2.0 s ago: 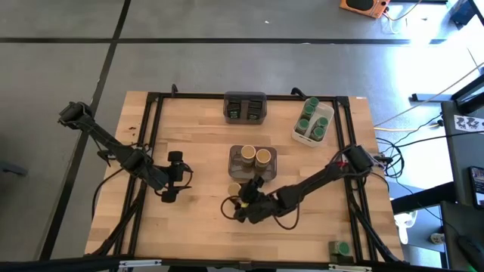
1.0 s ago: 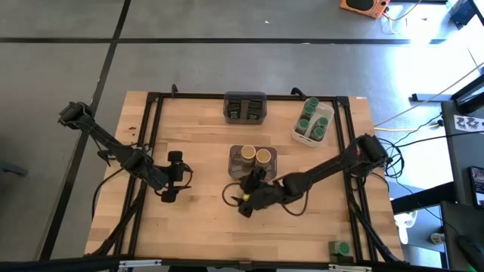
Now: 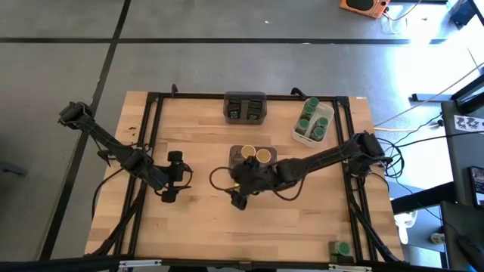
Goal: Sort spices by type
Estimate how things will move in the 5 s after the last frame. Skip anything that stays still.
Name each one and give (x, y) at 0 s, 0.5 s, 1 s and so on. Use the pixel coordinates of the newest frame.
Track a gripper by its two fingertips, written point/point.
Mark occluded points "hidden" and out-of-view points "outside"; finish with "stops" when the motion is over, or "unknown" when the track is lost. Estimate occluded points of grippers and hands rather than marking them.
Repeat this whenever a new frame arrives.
robot's right gripper: (227, 191)/(234, 175) (235, 193)/(242, 177) (237, 195)/(244, 178) (237, 198)/(243, 182) (234, 195)/(240, 178) (236, 197)/(243, 180) (236, 197)/(244, 179) (236, 200)/(244, 182) (238, 200)/(244, 181) (242, 202)/(240, 182) (248, 206)/(238, 189)

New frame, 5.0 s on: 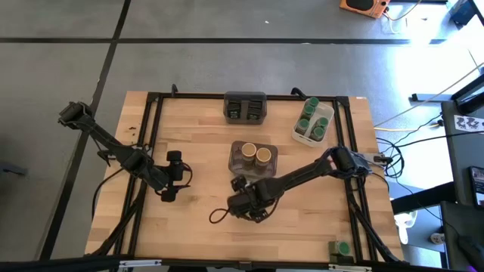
gold-lidded spice jar: hidden hidden (232, 185) (235, 174) (237, 165) (240, 160) (235, 160) (244, 164) stops
robot's right gripper: (248, 206)/(238, 189) (239, 202)/(236, 189) (229, 190)/(232, 176) (228, 174)/(232, 161) (230, 166)/(238, 155) (233, 162)/(242, 153) (228, 164)/(237, 153) (229, 165)/(239, 153) (238, 165)/(248, 152) (253, 167)/(261, 154) (256, 170)/(264, 160)

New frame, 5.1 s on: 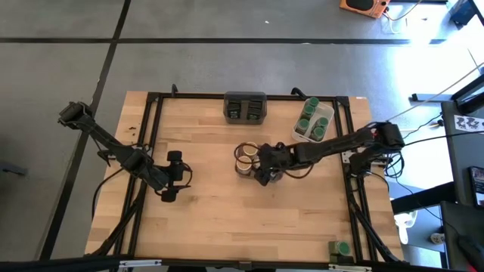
gold-lidded spice jar: (263, 165) (263, 165) (262, 165) (262, 165) (237, 173) (217, 180) (216, 179) (215, 178) (215, 176) stops
robot's left gripper: (192, 172)/(190, 186) (192, 172)/(190, 186) (192, 172)/(190, 186) (193, 172)/(191, 186) (201, 176)/(198, 190) (206, 170)/(203, 186) (207, 169)/(204, 185) (211, 168)/(208, 184) (209, 166)/(206, 182) (208, 164)/(204, 181) (209, 164)/(204, 186)
robot's right gripper: (256, 170)/(264, 160) (260, 171)/(268, 161) (260, 171)/(267, 162) (260, 172)/(267, 161) (231, 184)/(236, 171) (212, 187)/(215, 172) (209, 186)/(213, 171) stops

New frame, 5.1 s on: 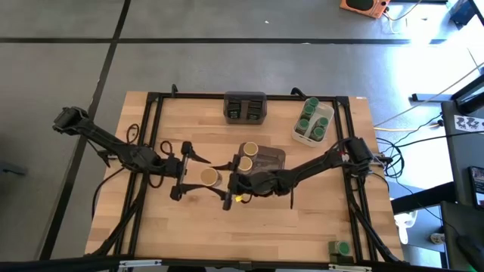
robot's left gripper: (210, 163)/(205, 185) (215, 167)/(211, 186) (212, 166)/(210, 182) (211, 172)/(208, 187) (212, 174)/(210, 187) (214, 176)/(212, 190) (213, 176)/(211, 192) (207, 175)/(205, 192) (203, 173)/(201, 189) stops
robot's right gripper: (205, 184)/(209, 168) (202, 182)/(206, 167) (211, 184)/(219, 163) (212, 183)/(220, 163) (210, 186)/(216, 166) (211, 192)/(215, 172) (211, 191)/(215, 172) (208, 191)/(212, 172) (202, 190)/(206, 172) stops

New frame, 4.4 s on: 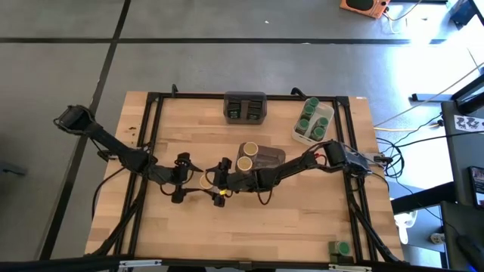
gold-lidded spice jar: (208, 182) (210, 183) (220, 180) (242, 175) (257, 168) (270, 160) stops
robot's right gripper: (202, 189)/(206, 171) (202, 187)/(205, 174) (211, 184)/(215, 170) (233, 176)/(238, 162) (252, 170)/(258, 157) (264, 160)/(273, 150) (265, 158)/(275, 150) (264, 161)/(275, 150) (261, 165)/(270, 152) (257, 193)/(264, 180) (295, 227)/(311, 221)

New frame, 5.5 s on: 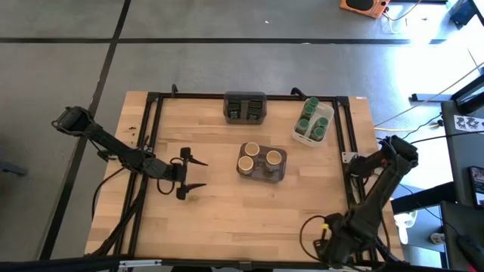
robot's right gripper: (331, 254)/(349, 251) (336, 252)/(354, 249) (335, 251)/(352, 247) (332, 251)/(345, 248) (322, 237)/(332, 233) (303, 188)/(312, 184) (304, 141)/(313, 138) (317, 116)/(327, 113) (322, 111)/(332, 110) (319, 119)/(328, 119) (316, 120)/(327, 120)

